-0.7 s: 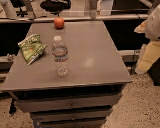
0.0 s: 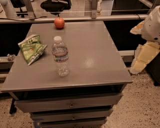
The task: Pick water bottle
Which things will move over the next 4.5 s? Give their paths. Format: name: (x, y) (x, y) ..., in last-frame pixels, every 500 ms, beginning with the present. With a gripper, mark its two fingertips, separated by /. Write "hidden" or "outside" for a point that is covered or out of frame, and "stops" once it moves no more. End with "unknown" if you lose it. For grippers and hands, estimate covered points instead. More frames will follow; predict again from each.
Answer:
robot gripper: (131, 32)/(132, 71) (116, 36)/(114, 70) (102, 40)/(96, 70) (95, 41)/(88, 70) (89, 43)/(80, 71) (82, 43)/(74, 73) (76, 44)/(71, 77) (69, 46)/(65, 79) (64, 47)/(60, 76) (62, 52)/(58, 67)

